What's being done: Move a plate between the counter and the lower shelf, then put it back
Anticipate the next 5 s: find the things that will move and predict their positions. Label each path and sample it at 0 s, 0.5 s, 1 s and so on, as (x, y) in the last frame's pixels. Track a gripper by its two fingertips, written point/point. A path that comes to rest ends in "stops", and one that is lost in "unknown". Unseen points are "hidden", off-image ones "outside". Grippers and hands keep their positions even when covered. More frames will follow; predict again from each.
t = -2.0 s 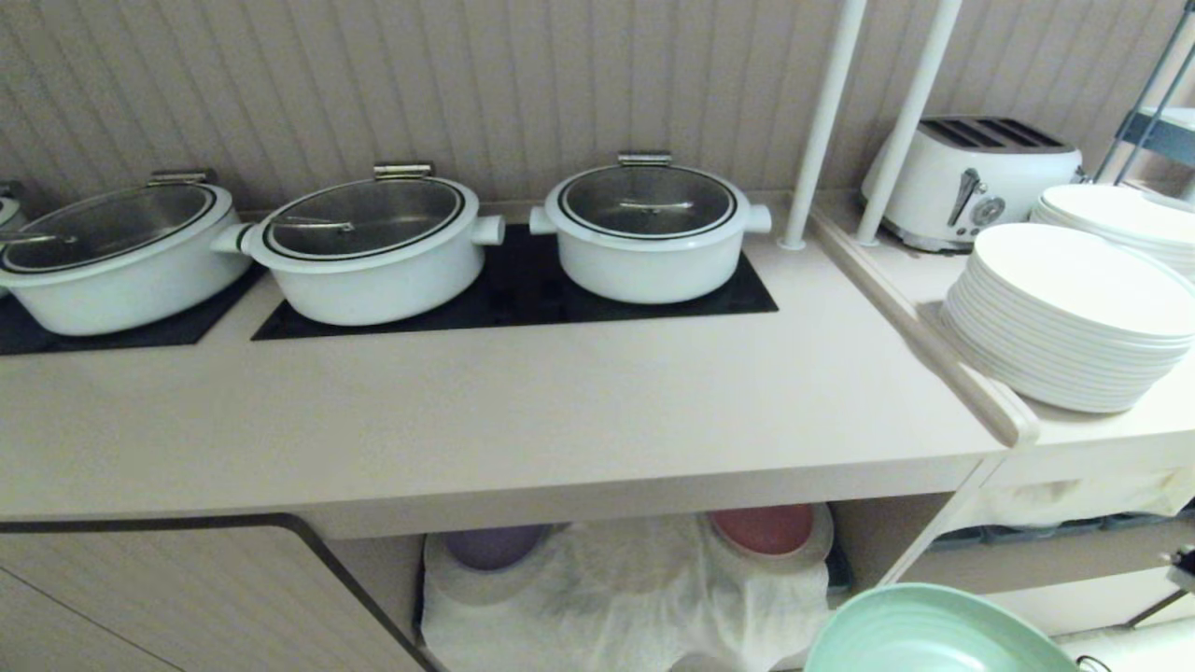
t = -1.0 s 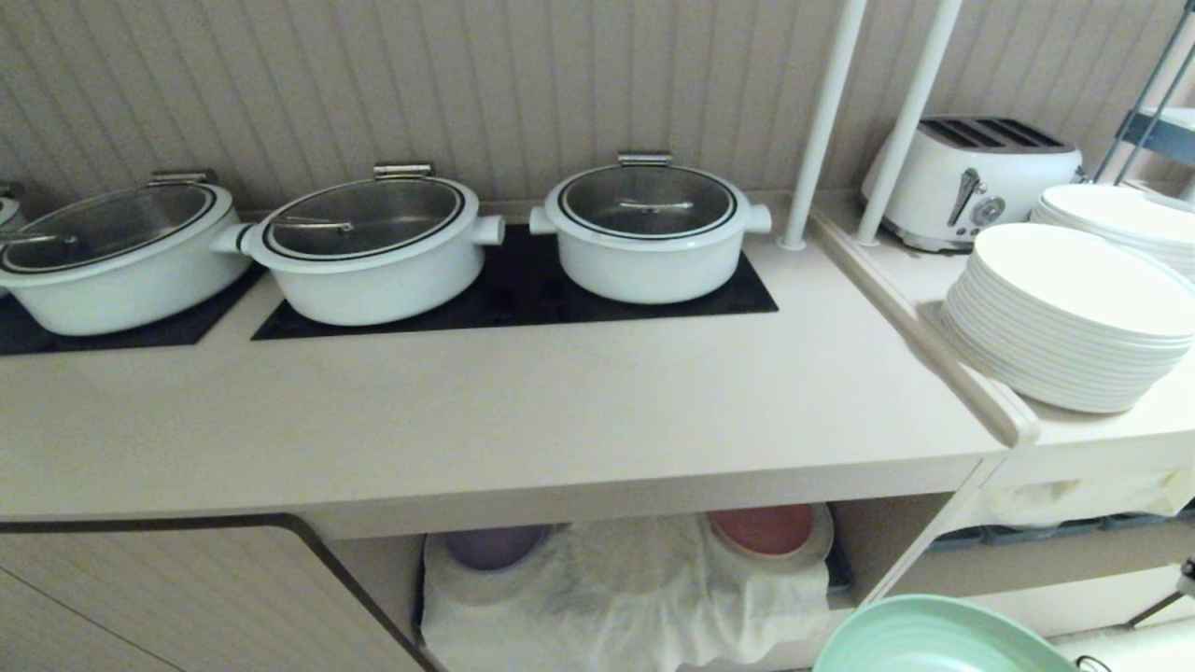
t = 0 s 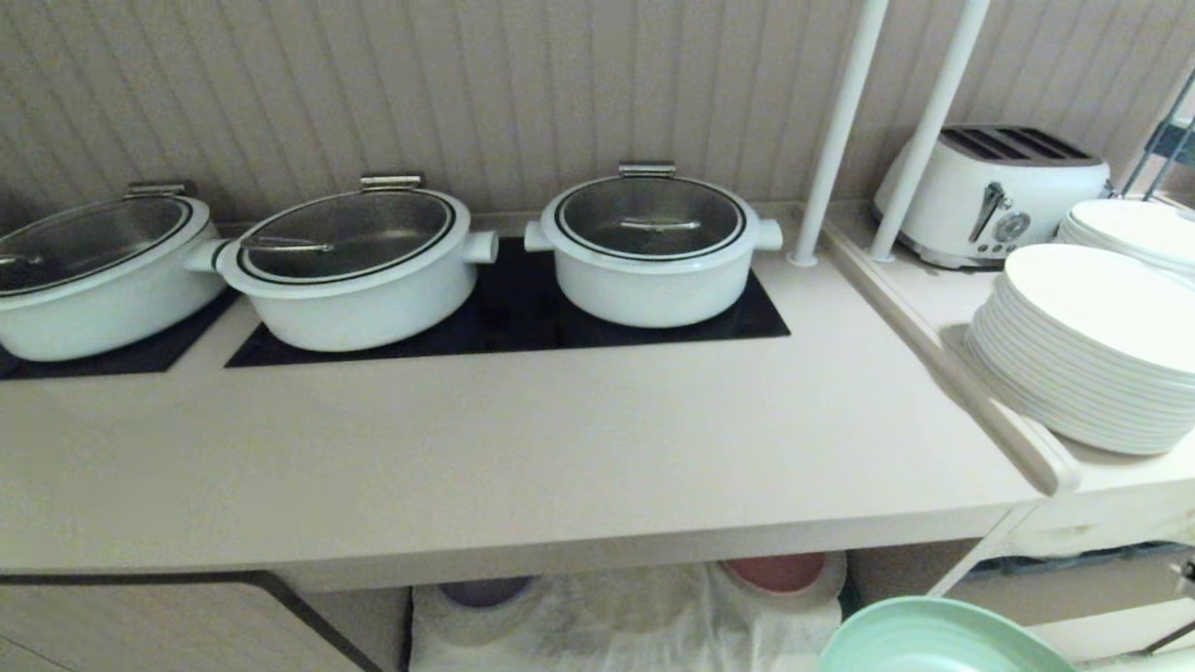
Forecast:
mint green plate: (965, 670) (965, 670) (960, 670) (928, 634) (888, 583) (834, 519) (775, 465) (752, 446) (741, 438) stops
robot's right gripper: outside outside outside outside (1029, 617)/(1034, 618) (929, 507)/(934, 508) (860, 460)/(864, 461) (827, 436)/(831, 437) (818, 436)/(822, 437) stops

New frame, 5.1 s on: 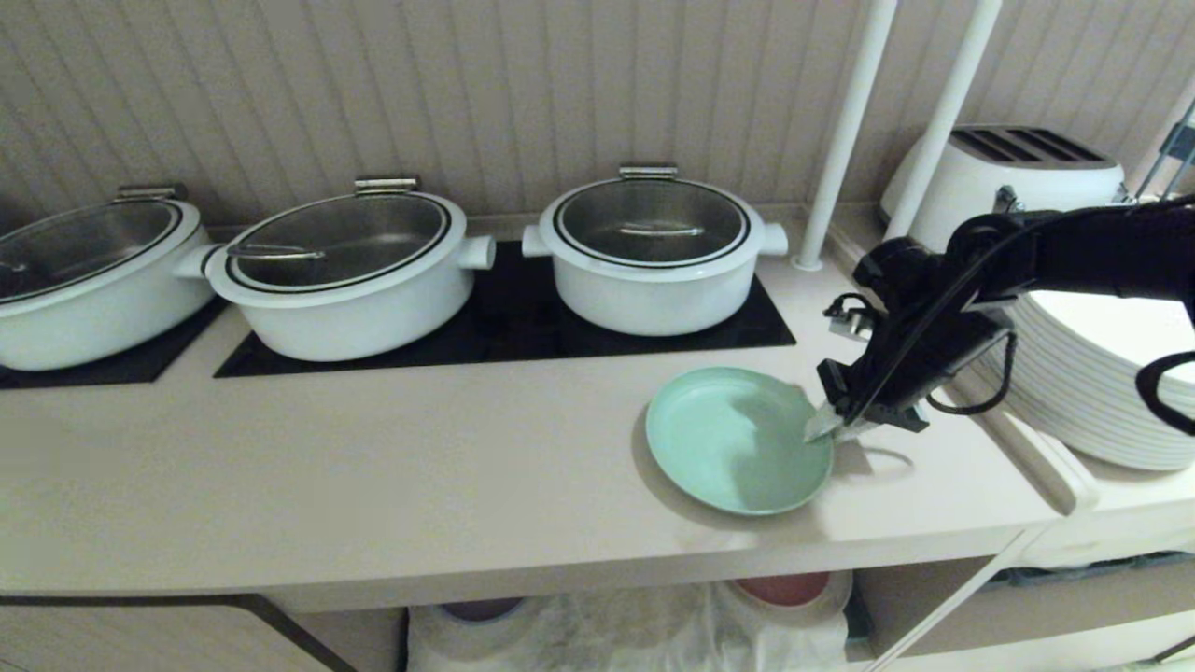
robot's right gripper: (811, 437)/(826, 441) (794, 429)/(844, 443) (798, 413)/(864, 432) (826, 436)/(903, 456) (894, 483)/(946, 493) (998, 526)/(1002, 527) (1086, 483)/(1090, 483) (1171, 504)/(1176, 504) outside outside outside

